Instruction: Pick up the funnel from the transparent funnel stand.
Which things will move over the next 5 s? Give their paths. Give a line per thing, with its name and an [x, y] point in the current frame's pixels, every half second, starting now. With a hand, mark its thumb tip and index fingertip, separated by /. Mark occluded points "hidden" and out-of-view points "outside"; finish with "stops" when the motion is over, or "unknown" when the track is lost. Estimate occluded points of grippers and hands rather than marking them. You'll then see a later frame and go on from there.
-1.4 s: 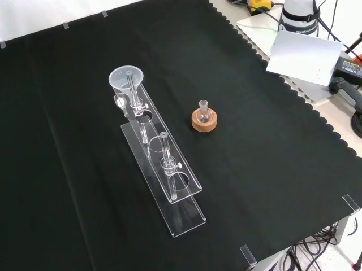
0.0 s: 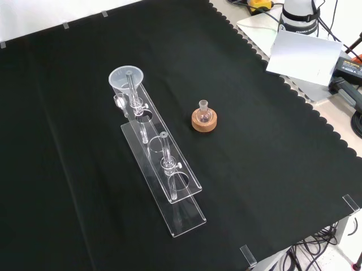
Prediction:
five-fingered robot hand: outside outside outside outside [155, 44]/[106, 34] [154, 59]/[102, 51] [153, 72]/[100, 69] [152, 78]/[99, 76] [152, 84]/[99, 83] [150, 85]/[99, 86] [149, 87]/[99, 88]

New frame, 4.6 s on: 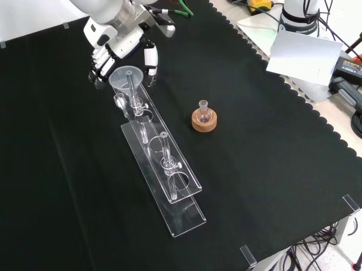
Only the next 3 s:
translucent plastic funnel: [127, 84] [127, 84] [127, 84] [127, 77] [125, 53] [134, 37] [144, 29]
five-fingered robot hand: [149, 86]/[99, 87] [149, 87]/[99, 88] [149, 89]/[101, 88] [144, 84]/[105, 80] [143, 63]/[101, 55] [153, 48]/[109, 38] [163, 40]/[118, 29]

